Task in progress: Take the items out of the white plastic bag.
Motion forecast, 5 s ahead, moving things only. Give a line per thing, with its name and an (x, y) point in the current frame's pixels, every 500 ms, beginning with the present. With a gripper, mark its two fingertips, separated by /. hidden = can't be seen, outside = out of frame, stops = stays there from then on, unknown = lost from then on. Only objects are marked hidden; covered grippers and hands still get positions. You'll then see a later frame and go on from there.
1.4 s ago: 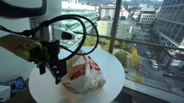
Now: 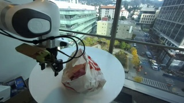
pink cloth: (78, 74) (78, 74) (77, 75) (77, 75) (77, 76) (75, 75) (69, 70) (58, 64) (48, 58) (41, 56) (48, 57)
peach cloth: (76, 70) (75, 71) (74, 71) (73, 72) (73, 72) (73, 71) (72, 69) hidden hidden hidden hidden
gripper: (56, 75)/(44, 70) (70, 72)/(60, 68) (85, 70)/(77, 67) (90, 74)/(83, 71) (89, 75)/(85, 73) (85, 76)/(84, 75) (80, 67)/(79, 66) (72, 53)/(71, 53) (54, 45)/(52, 44) (45, 49)/(43, 49) (51, 51)/(49, 51)

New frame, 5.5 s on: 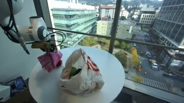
white plastic bag with red logo: (82, 74) (82, 74) (82, 74) (82, 74) (82, 75) (82, 76) (82, 76) (82, 74) (80, 73) (79, 74) (78, 75)
pink cloth: (50, 61) (53, 69) (53, 69) (53, 69) (53, 69) (53, 69) (53, 69) (53, 69) (53, 69) stops
dark blue cloth: (78, 73) (78, 73) (78, 73) (78, 73) (78, 73) (79, 75) (79, 75) (77, 72) (72, 69) (64, 69) (57, 68)
brown plush toy: (71, 78) (71, 78) (71, 78) (71, 78) (71, 78) (72, 78) (72, 78) (71, 76) (68, 76) (64, 81) (58, 84)
gripper: (52, 54)/(49, 54) (61, 53)/(53, 53) (73, 60)/(64, 58) (80, 68)/(71, 65) (88, 73)/(80, 70) (91, 77)/(83, 74) (90, 78)/(86, 76) (86, 71)/(85, 70) (81, 59)/(80, 59) (69, 58)/(67, 57) (60, 63)/(58, 62)

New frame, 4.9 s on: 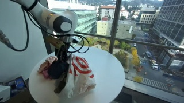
white plastic bag with red logo: (79, 76) (77, 75) (74, 74) (75, 73) stops
dark blue cloth: (59, 70) (54, 64) (49, 58) (53, 55) (57, 54) (59, 51) (60, 55) (61, 58) stops
brown plush toy: (61, 84) (52, 85) (43, 86) (37, 96) stops
gripper: (61, 64)/(60, 63) (55, 54)/(53, 53) (46, 39)/(44, 38) (51, 30)/(49, 30) (58, 32)/(57, 31) (60, 29)/(59, 29) (64, 37)/(60, 36) (65, 43)/(57, 42) (71, 57)/(63, 55) (76, 61)/(68, 60) (77, 68)/(69, 66)

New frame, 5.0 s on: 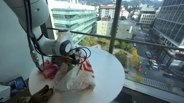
green toy avocado: (71, 69) hidden hidden hidden hidden hidden hidden hidden (60, 69) (43, 76) (35, 82)
gripper: (77, 68)/(69, 66) (79, 73)/(71, 71) (76, 72)/(68, 70) (75, 70)/(67, 68) (75, 68)/(67, 67) (74, 69)/(67, 66) (77, 68)/(71, 66) (79, 70)/(73, 69) (64, 71)/(56, 70) (43, 81)/(32, 81) (39, 80)/(28, 81)

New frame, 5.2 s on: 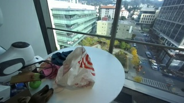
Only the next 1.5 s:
green toy avocado: (35, 83) (33, 86) stops
gripper: (40, 80)/(26, 82) (42, 80)/(29, 82) (50, 70)/(38, 70) (64, 69)/(54, 67)

